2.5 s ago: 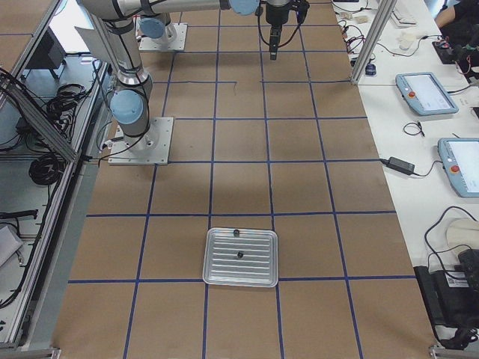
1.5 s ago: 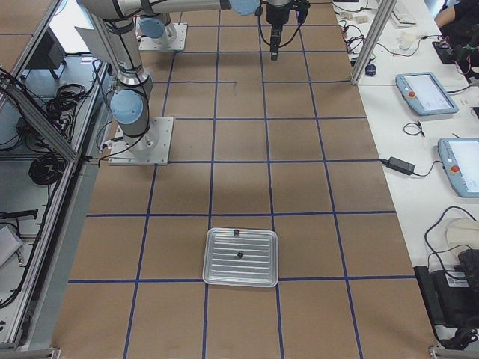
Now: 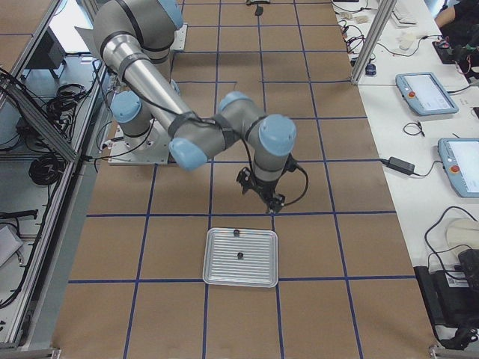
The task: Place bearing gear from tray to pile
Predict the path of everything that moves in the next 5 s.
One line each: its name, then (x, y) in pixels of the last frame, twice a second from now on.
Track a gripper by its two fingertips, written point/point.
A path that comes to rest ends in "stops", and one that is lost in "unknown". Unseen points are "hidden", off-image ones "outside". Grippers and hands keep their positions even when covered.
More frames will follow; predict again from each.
small black bearing gear: (239, 255) hidden hidden hidden hidden hidden hidden hidden (268, 124) (266, 104) (265, 80)
robot's right gripper: (246, 193)/(267, 211) (228, 241)/(250, 256) (227, 247)/(247, 261) (233, 243)/(250, 259) (235, 247)/(251, 262) (239, 253)/(246, 260) (243, 255)/(248, 260) (250, 214)/(254, 219) (266, 121)/(269, 126) (272, 65)/(273, 69) (269, 58)/(269, 61)

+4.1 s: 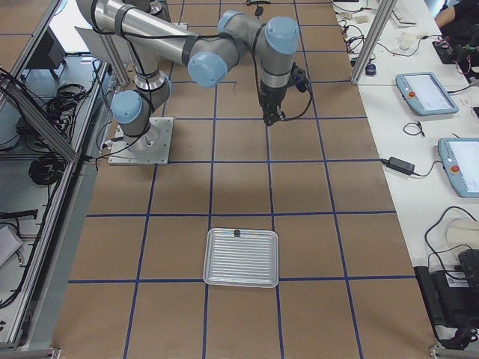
small black bearing gear: (268, 124) (266, 100) (264, 76) (260, 66) (255, 69) (249, 71) (248, 72) (248, 72) (248, 72) hidden hidden
robot's left gripper: outside outside outside outside outside outside (254, 16)/(256, 26) (250, 49)/(251, 59) (248, 62)/(248, 73) (248, 68)/(249, 79) (249, 73)/(249, 77)
robot's right gripper: (268, 107)/(271, 112) (273, 61)/(274, 65) (266, 59)/(267, 62) (264, 64)/(265, 67) (270, 54)/(272, 65) (263, 81)/(271, 96) (242, 157)/(259, 173) (225, 213)/(245, 224) (224, 228)/(243, 235) (226, 232)/(245, 238) (226, 231)/(245, 238)

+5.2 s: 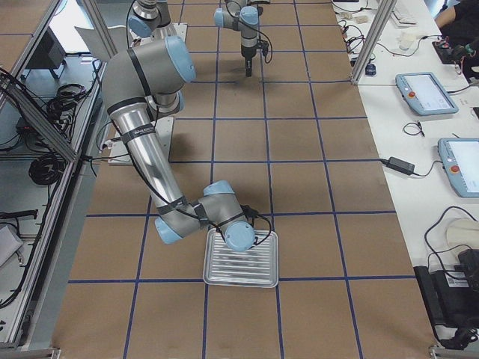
small black bearing gear: hidden hidden hidden hidden hidden hidden hidden hidden (272, 87) (276, 65) (282, 71)
robot's left gripper: (249, 73)/(249, 77) (256, 60)/(256, 64) (257, 26)/(257, 29) (244, 9)/(243, 11) (243, 9)/(243, 12) (246, 11)/(246, 14) (249, 8)/(248, 13) (253, 6)/(253, 11) (256, 9)/(257, 14) (258, 12)/(259, 18) (258, 16)/(259, 21)
robot's right gripper: (227, 231)/(245, 237) (231, 227)/(249, 233) (230, 225)/(248, 231) (231, 227)/(247, 232) (232, 227)/(245, 232) (236, 228)/(243, 230) (244, 199)/(252, 202) (264, 128)/(271, 132) (270, 79)/(274, 84) (275, 63)/(277, 67) (275, 56)/(278, 67)

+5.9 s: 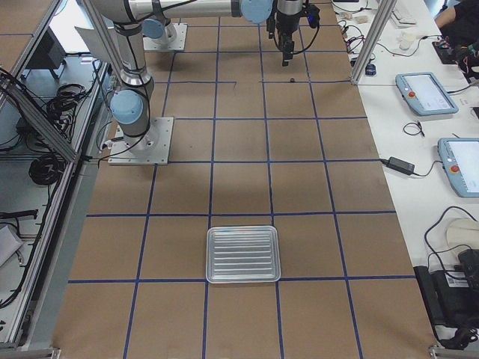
small black bearing gear: (292, 80) (292, 80) (292, 80) (292, 80) (292, 80) (292, 73) (291, 65) hidden hidden hidden hidden
robot's left gripper: (269, 31)/(271, 37) (282, 48)/(285, 57) (287, 67)/(291, 77) (288, 74)/(292, 83) (290, 77)/(294, 85) (291, 80)/(293, 83) (291, 66)/(292, 69) (283, 19)/(284, 21) (256, 5)/(257, 7) (245, 11)/(244, 13) (244, 13)/(244, 15)
robot's right gripper: (282, 50)/(286, 66) (277, 48)/(280, 63) (275, 45)/(275, 61) (282, 40)/(280, 55) (284, 41)/(284, 56) (283, 42)/(284, 56) stops

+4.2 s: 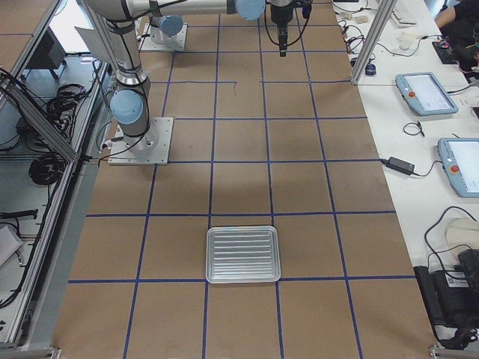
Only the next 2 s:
robot's left gripper: (249, 8)/(249, 9) (244, 13)/(243, 15) (245, 13)/(245, 15) (250, 9)/(249, 13) outside

